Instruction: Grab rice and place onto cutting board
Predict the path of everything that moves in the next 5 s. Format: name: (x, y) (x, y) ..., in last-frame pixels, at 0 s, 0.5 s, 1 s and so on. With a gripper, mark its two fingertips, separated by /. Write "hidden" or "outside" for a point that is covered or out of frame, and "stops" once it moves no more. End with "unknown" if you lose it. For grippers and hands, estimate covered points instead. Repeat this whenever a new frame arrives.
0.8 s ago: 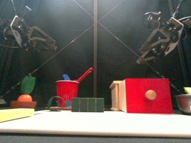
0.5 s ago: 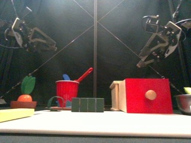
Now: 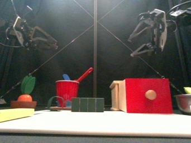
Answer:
left gripper: (57, 42)/(57, 47) (62, 45)/(60, 48) (63, 46)/(62, 49) (63, 49)/(61, 51) stops
right gripper: (129, 41)/(131, 56) (132, 48)/(136, 61) (142, 58)/(143, 63) (142, 74)/(141, 75) (143, 80)/(140, 84) (143, 89)/(140, 90) (144, 97)/(140, 97) (144, 94)/(140, 95) (143, 92)/(140, 93) (143, 88)/(140, 88) (139, 74)/(136, 75)

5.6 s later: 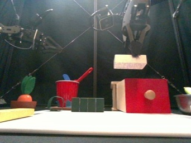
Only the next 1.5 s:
white wooden rice block: (130, 62) (123, 90) (115, 105) (114, 110)
right gripper: (135, 57)/(132, 59) (130, 86)/(126, 86) (122, 101)/(119, 101) (114, 99)/(112, 101)

